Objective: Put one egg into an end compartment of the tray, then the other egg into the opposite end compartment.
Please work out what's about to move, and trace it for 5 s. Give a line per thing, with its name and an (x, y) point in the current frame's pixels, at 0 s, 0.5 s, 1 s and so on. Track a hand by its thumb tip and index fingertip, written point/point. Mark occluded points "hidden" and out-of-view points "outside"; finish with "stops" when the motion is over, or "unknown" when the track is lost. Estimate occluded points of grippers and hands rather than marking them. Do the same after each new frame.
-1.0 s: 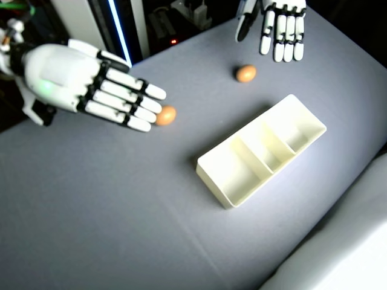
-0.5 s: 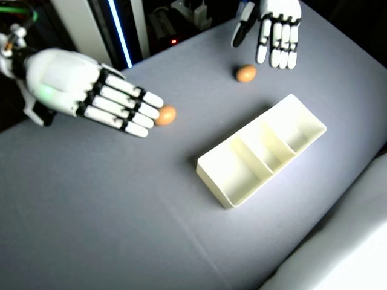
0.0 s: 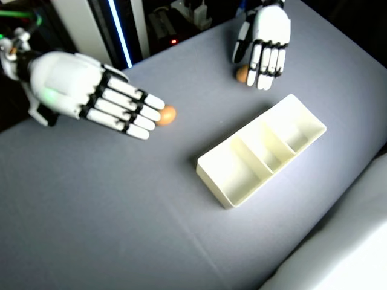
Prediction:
brown egg: (246, 74) (246, 72) (267, 75) (291, 97) (292, 121) (289, 127) (291, 126) stops
brown egg: (165, 115) (165, 115) (165, 115) (165, 115) (165, 115) hidden hidden hidden hidden hidden (241, 178)
left robot hand: (128, 82)/(164, 106) (129, 82)/(164, 105) (129, 82)/(164, 105) (129, 84)/(163, 107) (129, 81)/(165, 101) (140, 84)/(178, 101) (153, 97)/(185, 109) (170, 110)/(193, 118) (216, 119)/(243, 124) (249, 141)/(294, 161) (239, 84)/(301, 114)
right robot hand: (235, 62)/(250, 85) (242, 64)/(248, 85) (265, 68)/(270, 91) (287, 90)/(298, 115) (276, 98)/(305, 125) (269, 70)/(299, 91) (276, 49)/(301, 62) (281, 42)/(306, 52) (278, 42)/(302, 53) (275, 48)/(298, 61) (275, 45)/(304, 54)

